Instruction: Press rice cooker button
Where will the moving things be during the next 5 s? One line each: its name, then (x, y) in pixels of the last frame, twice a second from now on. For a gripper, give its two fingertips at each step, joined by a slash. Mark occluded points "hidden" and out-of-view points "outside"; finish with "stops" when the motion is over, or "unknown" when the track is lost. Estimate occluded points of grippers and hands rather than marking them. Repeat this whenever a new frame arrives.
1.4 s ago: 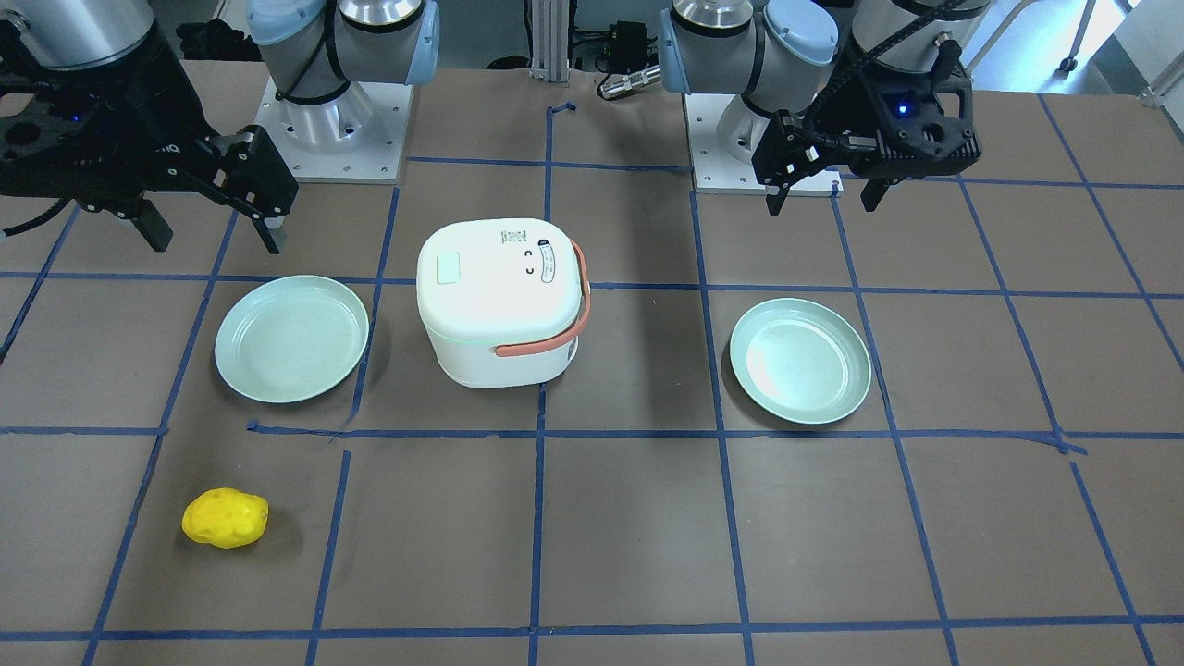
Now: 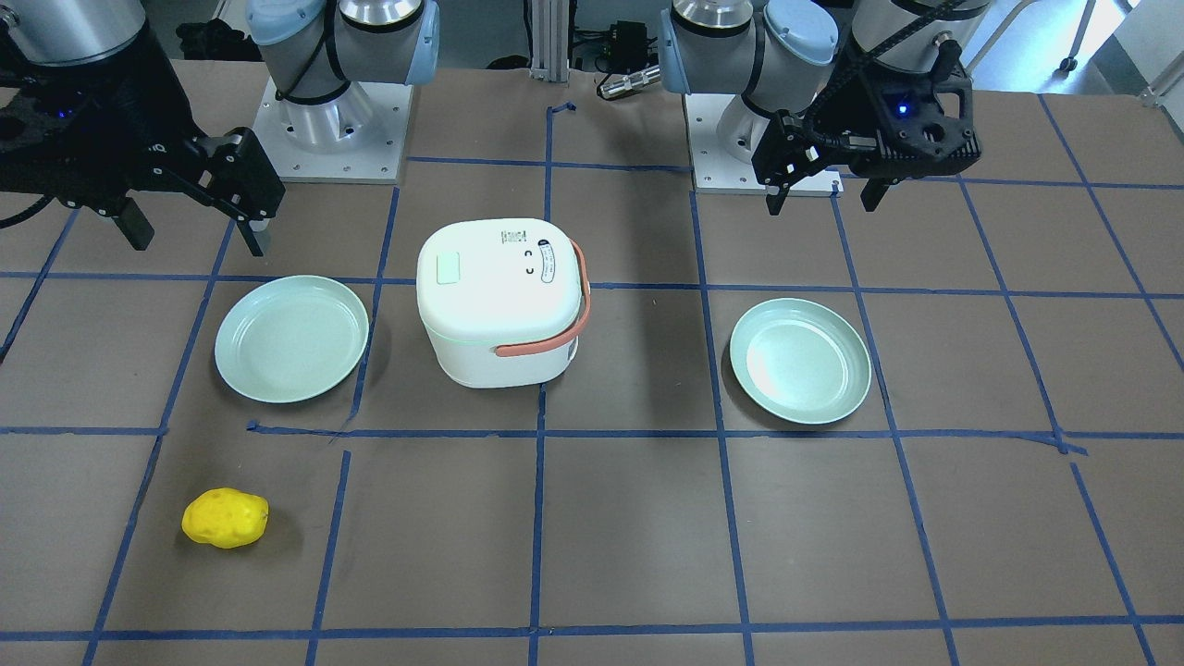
white rice cooker lid: (498, 276) (498, 276) (498, 276) (498, 276) (498, 276) (498, 276) (505, 268) (530, 242) (554, 218) (560, 217) (564, 216)
robot's right gripper: (258, 249)/(150, 242) (258, 250)/(155, 243) (314, 242)/(265, 242) (407, 245)/(407, 245) (441, 261)/(441, 261) (442, 264)/(442, 264) (444, 271)/(444, 271) (442, 271)/(419, 274) (375, 254)/(279, 259) (301, 262)/(194, 260) (289, 261)/(182, 257)

